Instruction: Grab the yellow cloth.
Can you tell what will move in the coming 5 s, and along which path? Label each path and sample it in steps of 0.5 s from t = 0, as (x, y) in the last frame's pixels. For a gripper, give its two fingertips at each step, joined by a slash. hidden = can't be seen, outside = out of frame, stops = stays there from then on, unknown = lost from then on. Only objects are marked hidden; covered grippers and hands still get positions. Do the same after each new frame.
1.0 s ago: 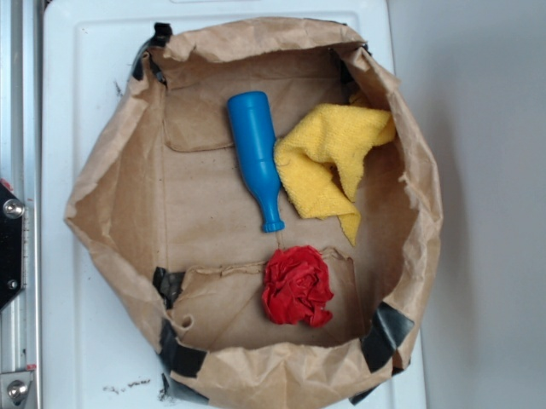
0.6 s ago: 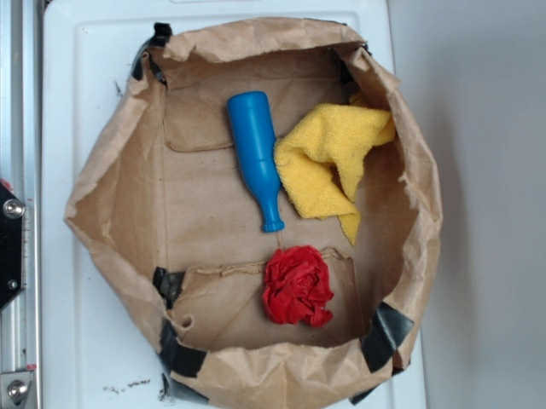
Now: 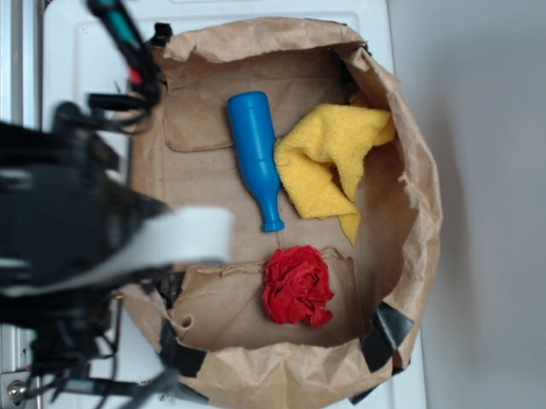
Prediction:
yellow cloth: (329, 159) (329, 159) (329, 159) (329, 159) hidden (324, 158) (322, 160) (322, 161) (321, 162) (318, 174) (317, 176)
black robot gripper: (55, 209)/(55, 294) (161, 187)/(161, 278) (224, 175)/(224, 268) (239, 173)/(239, 264) (314, 162)/(316, 243) (331, 158)/(328, 234) (350, 162)/(343, 223) (345, 176)/(342, 204) (343, 175)/(343, 196) (326, 129)/(336, 172) (292, 92)/(305, 169)

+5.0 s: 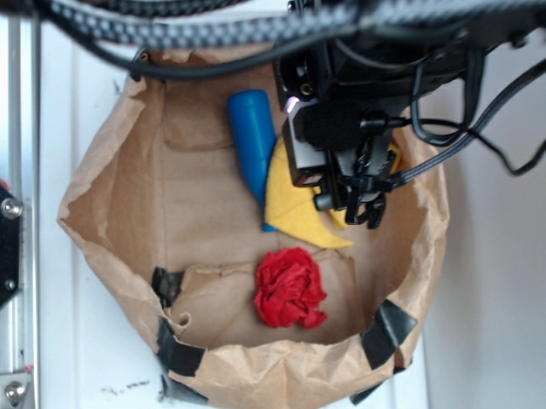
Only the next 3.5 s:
yellow cloth: (317, 176) (317, 176) (317, 176) (317, 176) (320, 175) (304, 182) (288, 190) (273, 198)
black robot gripper: (292, 92)/(305, 169) (309, 96)/(318, 175) (326, 101)/(332, 181) (335, 106)/(341, 186) (334, 124)/(340, 182) (320, 134)/(324, 180) (305, 144)/(309, 177) (290, 153)/(294, 174)

